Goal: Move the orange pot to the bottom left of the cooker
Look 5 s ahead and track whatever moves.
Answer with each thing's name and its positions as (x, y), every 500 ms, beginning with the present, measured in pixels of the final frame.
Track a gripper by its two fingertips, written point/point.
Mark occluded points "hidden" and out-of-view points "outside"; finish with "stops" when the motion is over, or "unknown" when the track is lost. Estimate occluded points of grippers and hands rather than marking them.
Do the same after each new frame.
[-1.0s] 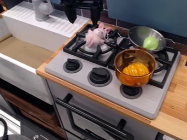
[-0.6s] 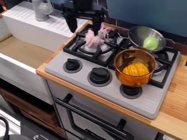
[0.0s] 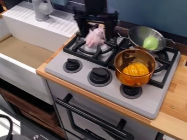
orange transparent pot: (135, 68) (135, 68) (135, 68) (135, 68) (134, 66) (134, 63) (126, 61) (110, 56) (97, 48) (90, 45) (89, 46)
toy croissant: (136, 72) (136, 72) (136, 72) (136, 72) (135, 71) (135, 68) (126, 65) (111, 60) (99, 52) (91, 49) (91, 49)
black robot gripper: (84, 37)/(109, 40) (95, 49)/(119, 53) (99, 53)/(123, 58) (99, 59)/(122, 63) (106, 59)/(120, 61) (113, 58)/(118, 59) (107, 57)/(110, 57) (92, 50)/(96, 50) (79, 43)/(82, 43) (72, 40)/(75, 40) (72, 43)/(76, 43)

